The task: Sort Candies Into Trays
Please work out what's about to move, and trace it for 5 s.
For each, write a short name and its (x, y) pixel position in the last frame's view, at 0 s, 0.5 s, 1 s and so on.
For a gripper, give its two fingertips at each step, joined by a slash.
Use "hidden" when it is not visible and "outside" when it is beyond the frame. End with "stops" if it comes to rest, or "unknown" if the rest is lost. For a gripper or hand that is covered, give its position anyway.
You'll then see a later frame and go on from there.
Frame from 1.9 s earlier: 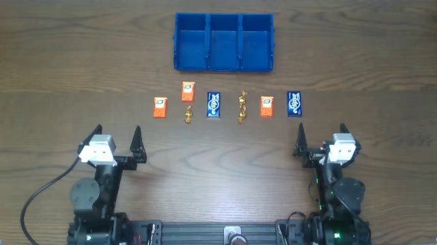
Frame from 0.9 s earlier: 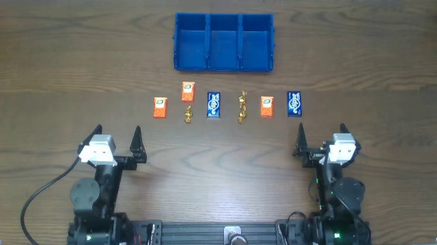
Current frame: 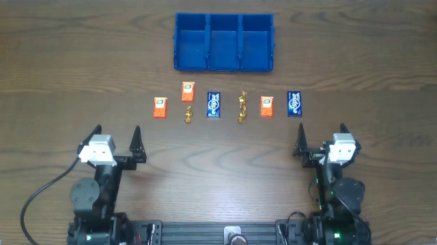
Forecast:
orange Tic Tac box: (160, 108) (160, 108) (160, 108) (160, 108) hidden (160, 108) (159, 106) hidden hidden (192, 55) hidden
robot's left gripper: (106, 121)/(142, 125) (107, 124)/(143, 128) (107, 94)/(146, 99) (144, 95)/(174, 98) (153, 103)/(180, 107) (157, 102)/(174, 104) (160, 101)/(169, 103) (166, 29)/(177, 30) (189, 30)/(200, 31) (180, 29)/(211, 32) (183, 51)/(217, 54)

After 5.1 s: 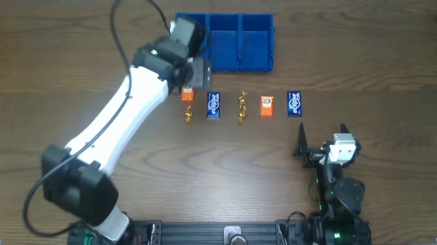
orange Tic Tac box: (188, 92) hidden hidden hidden hidden hidden hidden hidden (189, 56) stops
robot's left gripper: (180, 68)/(211, 71) (179, 86)/(205, 87) (182, 90)/(204, 90) (190, 89)/(199, 89) (190, 62)/(201, 62) (187, 23)/(198, 23) (187, 30)/(198, 30) (185, 30)/(213, 30) (272, 80)/(300, 84) (262, 98)/(286, 98) (262, 104)/(284, 104)

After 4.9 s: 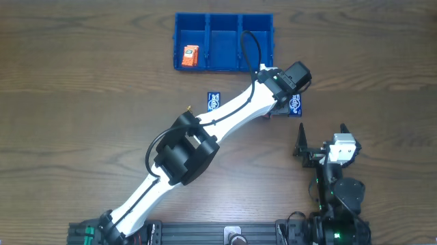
orange Tic Tac box: (266, 107) hidden hidden hidden (188, 46) (189, 48) (189, 54) stops
robot's left gripper: (262, 104)/(284, 104) (269, 105)/(278, 105) (264, 76)/(274, 76) (186, 17)/(198, 15) (187, 37)/(198, 37) (190, 37)/(201, 36) (176, 35)/(207, 33) (127, 45)/(168, 45) (90, 105)/(131, 108) (109, 117)/(146, 125) (112, 120)/(148, 127)

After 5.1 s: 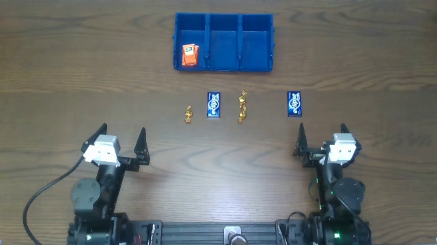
robot's right gripper: (305, 122)/(343, 123) (304, 122)/(341, 122) (301, 95)/(339, 94) (283, 96)/(314, 98) (282, 97)/(312, 97) (285, 101)/(304, 101) (291, 101)/(300, 101) (264, 49)/(275, 47) (217, 24)/(228, 24) (216, 33)/(226, 33) (217, 31)/(227, 31)

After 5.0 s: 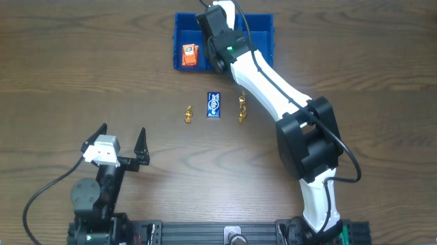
blue Eclipse mint tin: (214, 105) (214, 105) (214, 105) (214, 105) (212, 106) (214, 108) hidden (220, 41) (220, 45) (218, 54) (218, 54)
robot's right gripper: (217, 31)/(227, 31) (212, 39)/(244, 39) (197, 88)/(229, 88) (196, 99)/(226, 100) (205, 101)/(219, 102) (211, 104)/(220, 104) (217, 24)/(228, 26) (219, 25)/(229, 26) (209, 22)/(241, 23) (212, 37)/(244, 37) (174, 95)/(211, 92)

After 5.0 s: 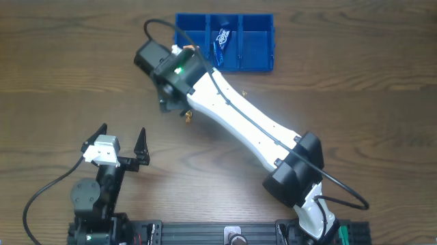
robot's right gripper: (174, 95)/(211, 92) (170, 109)/(202, 108) (176, 107)/(206, 106) (182, 109)/(199, 108) (183, 108)/(197, 108) (184, 108)/(196, 108) (186, 108)/(191, 108) (187, 108)/(190, 108) (230, 41)/(234, 42) (262, 31)/(266, 31) (259, 30)/(263, 30)

